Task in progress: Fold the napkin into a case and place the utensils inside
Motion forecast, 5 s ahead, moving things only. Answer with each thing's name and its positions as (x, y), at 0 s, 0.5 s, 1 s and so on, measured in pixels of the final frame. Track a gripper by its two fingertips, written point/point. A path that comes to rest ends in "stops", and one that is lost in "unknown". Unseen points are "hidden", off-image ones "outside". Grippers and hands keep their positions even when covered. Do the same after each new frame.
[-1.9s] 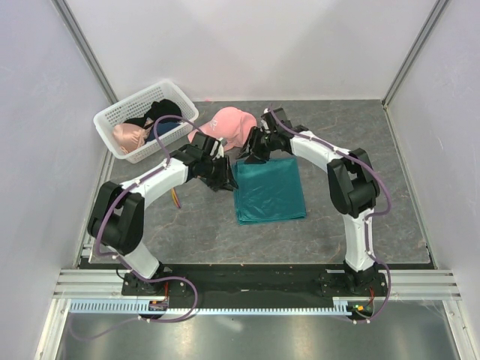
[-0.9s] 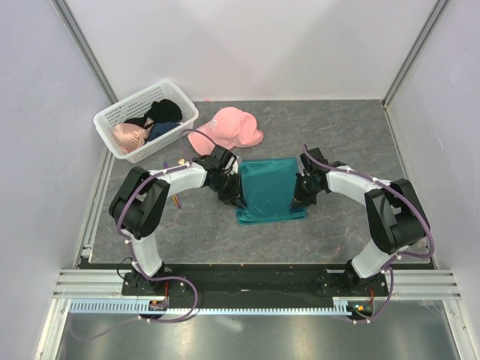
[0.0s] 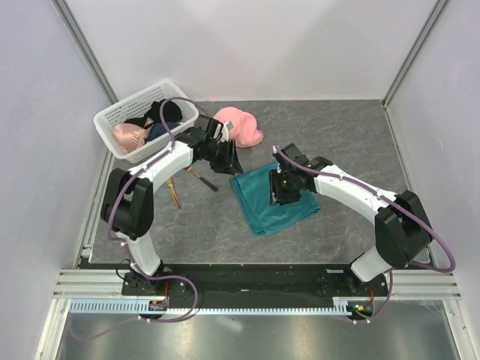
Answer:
robot's left gripper: (235, 173)/(242, 172) (236, 178)/(242, 179) (236, 183)/(243, 183) (240, 183)/(243, 183) (235, 177)/(235, 177) (232, 174)/(235, 173) (221, 166)/(225, 164) (219, 169)/(223, 168) (219, 170)/(223, 168) (218, 170)/(222, 169) (218, 172)/(226, 169)
robot's right gripper: (271, 204)/(280, 203) (270, 209)/(277, 209) (270, 210)/(277, 210) (270, 210)/(277, 210) (269, 210)/(275, 210) (258, 216)/(264, 215) (244, 222)/(251, 219) (250, 225)/(255, 223) stops

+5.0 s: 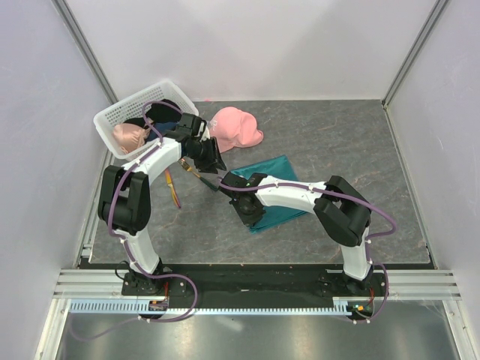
robot's left gripper: (218, 171)/(225, 169) (219, 172)/(227, 169) (220, 173)/(233, 169) (225, 174)/(237, 172) (227, 171)/(236, 170) (232, 171)/(232, 171) (229, 172)/(229, 172) (228, 176)/(228, 176) (233, 165)/(233, 165) (229, 169)/(229, 169) (224, 174)/(224, 174)
robot's right gripper: (251, 225)/(252, 225) (250, 226)/(253, 224) (251, 221)/(252, 221) (253, 220)/(253, 220) (255, 219)/(255, 219) (255, 219)/(255, 219) (253, 220)/(253, 220) (253, 225)/(253, 225) (260, 218)/(260, 218) (255, 221)/(255, 221) (247, 229)/(247, 229)

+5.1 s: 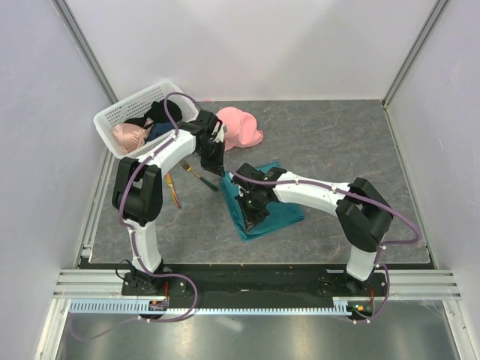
teal cloth napkin: (263, 201) (262, 201) (262, 202) (263, 202) (265, 202) (270, 202) (273, 202) (273, 202) (271, 203) (269, 206) (266, 209)
robot's left gripper: (224, 175)/(224, 175) (221, 183)/(221, 183) (218, 182)/(224, 181) (227, 173)/(231, 173) (234, 192)/(234, 192) (250, 224)/(251, 224) (247, 212)/(247, 212) (240, 217)/(240, 217) (236, 222)/(236, 222) (236, 219)/(238, 218) (231, 232)/(234, 231)
robot's right gripper: (247, 230)/(247, 230) (245, 233)/(245, 233) (241, 238)/(249, 236) (270, 222)/(279, 223) (294, 216)/(294, 216) (302, 190)/(303, 190) (269, 194)/(271, 194) (244, 186)/(244, 186) (239, 184)/(239, 184) (250, 172)/(257, 175) (292, 223)/(297, 226)

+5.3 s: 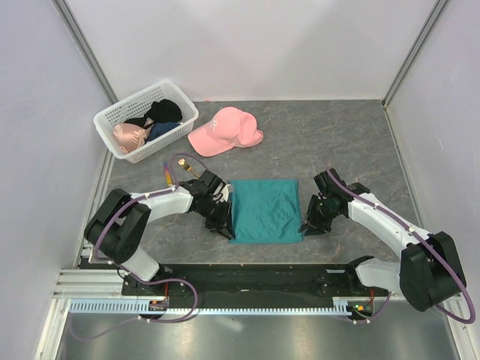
robot's left gripper: (231, 237)/(235, 236) (233, 230)/(237, 230) (233, 231)/(237, 230) (233, 231)/(237, 230) (233, 236)/(236, 235) (231, 239)/(234, 239) (231, 240)/(233, 239) (231, 240)/(233, 240) (230, 240)/(234, 239) (225, 225)/(232, 224) (236, 189)/(240, 187)
robot's right gripper: (299, 231)/(304, 234) (299, 235)/(304, 238) (297, 235)/(301, 237) (299, 236)/(299, 236) (284, 215)/(284, 215) (256, 191)/(256, 191) (243, 184)/(243, 184) (242, 183)/(242, 183) (238, 183)/(238, 183) (240, 177)/(247, 179) (276, 178)/(276, 178)

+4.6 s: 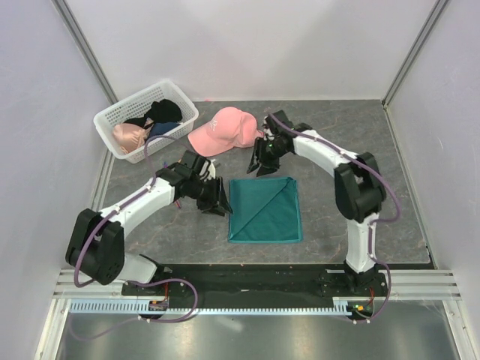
robot's left gripper: (225, 213)/(232, 212) (238, 189)/(241, 188) (238, 214)/(241, 213) (238, 218)/(242, 217) (237, 223)/(241, 223) (231, 232)/(235, 231) (232, 232)/(235, 232) (230, 239)/(234, 239) (238, 232)/(241, 232) (237, 244)/(239, 244) (237, 231)/(244, 230)
robot's right gripper: (250, 172)/(258, 174) (278, 181)/(278, 181) (284, 182)/(284, 182) (289, 182)/(289, 182) (284, 175)/(284, 175) (291, 182)/(291, 182) (288, 176)/(288, 176) (283, 181)/(285, 181) (276, 187)/(278, 187) (283, 189)/(284, 189) (275, 182)/(284, 182)

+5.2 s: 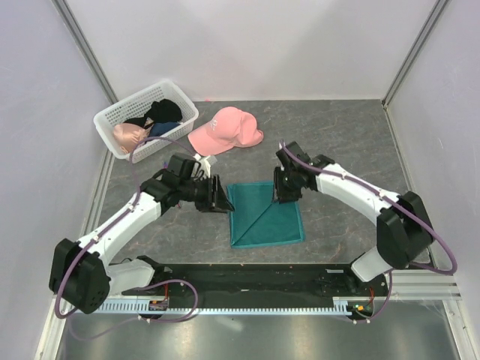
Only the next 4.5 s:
teal cloth napkin: (265, 214) (265, 214) (274, 212) stops
robot's left gripper: (228, 211)/(234, 209) (225, 201)/(233, 199) (223, 200)/(234, 197) (228, 195)/(241, 192) (231, 195)/(241, 192) (233, 197)/(239, 196) (236, 197)/(238, 196) (236, 198)/(239, 197) (235, 199)/(241, 197) (231, 199)/(242, 195)
robot's right gripper: (274, 201)/(280, 202) (289, 227)/(290, 227) (301, 213)/(310, 214) (270, 208)/(283, 207) (247, 227)/(263, 223) (235, 231)/(253, 226) (241, 236)/(255, 231) (249, 239)/(258, 236) (254, 240)/(261, 237) (258, 238)/(258, 238)

